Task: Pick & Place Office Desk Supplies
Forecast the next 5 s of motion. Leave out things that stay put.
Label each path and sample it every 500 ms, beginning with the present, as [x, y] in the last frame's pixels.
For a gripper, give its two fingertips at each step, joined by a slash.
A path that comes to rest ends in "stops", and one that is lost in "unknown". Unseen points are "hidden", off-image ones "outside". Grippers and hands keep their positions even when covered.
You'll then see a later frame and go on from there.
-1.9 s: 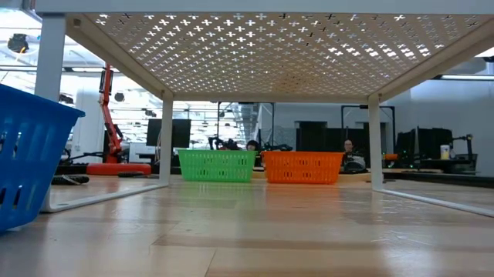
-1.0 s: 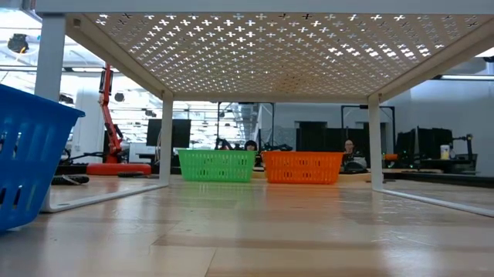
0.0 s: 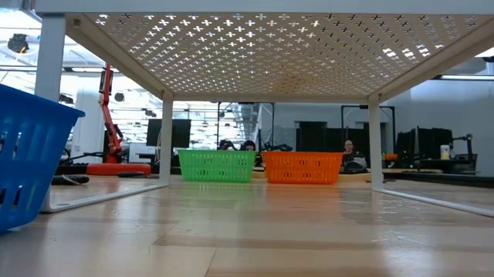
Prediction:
small yellow blister pack: hidden hidden hidden hidden hidden hidden hidden hidden hidden [315, 121] [315, 143]
right gripper: outside [292, 103]/[303, 78] [301, 97]/[304, 81] [302, 94]/[304, 86] [301, 92]/[303, 88] [298, 89]/[300, 85] [301, 75]/[304, 72] [307, 77]/[310, 74] [310, 88]/[315, 86] [312, 108]/[318, 106] [309, 129]/[316, 129]

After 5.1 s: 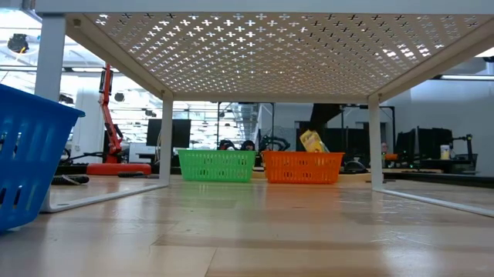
small yellow blister pack: [315, 147] [310, 154] [312, 169] stops
left gripper: outside outside outside outside outside [125, 85]/[134, 82] [63, 107]/[71, 105] [22, 124]/[40, 123] [7, 143]/[35, 142] [7, 166]/[37, 163] [11, 178]/[31, 176]
right gripper: [308, 134]/[316, 134] [307, 131]/[322, 135] [312, 115]/[331, 118] outside outside outside outside outside outside outside outside

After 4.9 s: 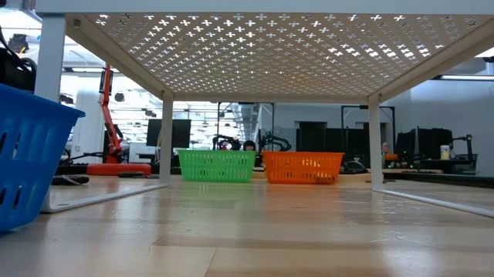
black coiled cable: [69, 180] [69, 180] [100, 179] [107, 178] stops
left gripper: [9, 178]/[32, 175] [16, 178]/[25, 177] [60, 150]/[67, 146] [98, 73]/[103, 69] outside outside outside outside outside outside outside

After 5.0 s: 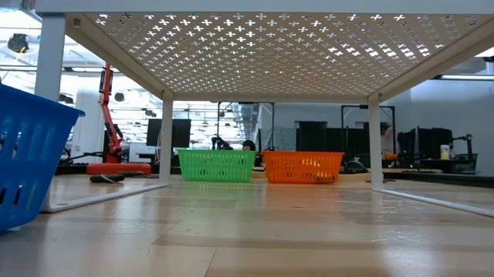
long yellow stationery pack: hidden hidden hidden hidden hidden hidden [303, 110] [306, 124] [306, 131] [304, 149] [301, 167]
right gripper: outside outside outside outside outside outside [310, 109]/[314, 107] [310, 121]/[314, 120] [311, 124]/[315, 123] stops

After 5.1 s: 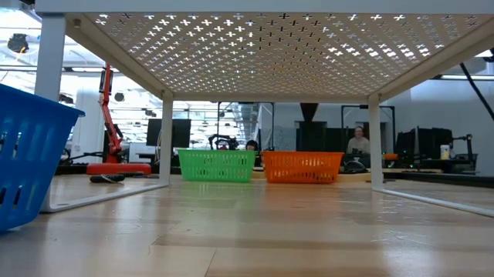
left gripper: outside outside outside outside outside outside outside [199, 91]/[206, 90] [205, 112]/[212, 112] [208, 131]/[215, 129] [207, 151]/[215, 150]

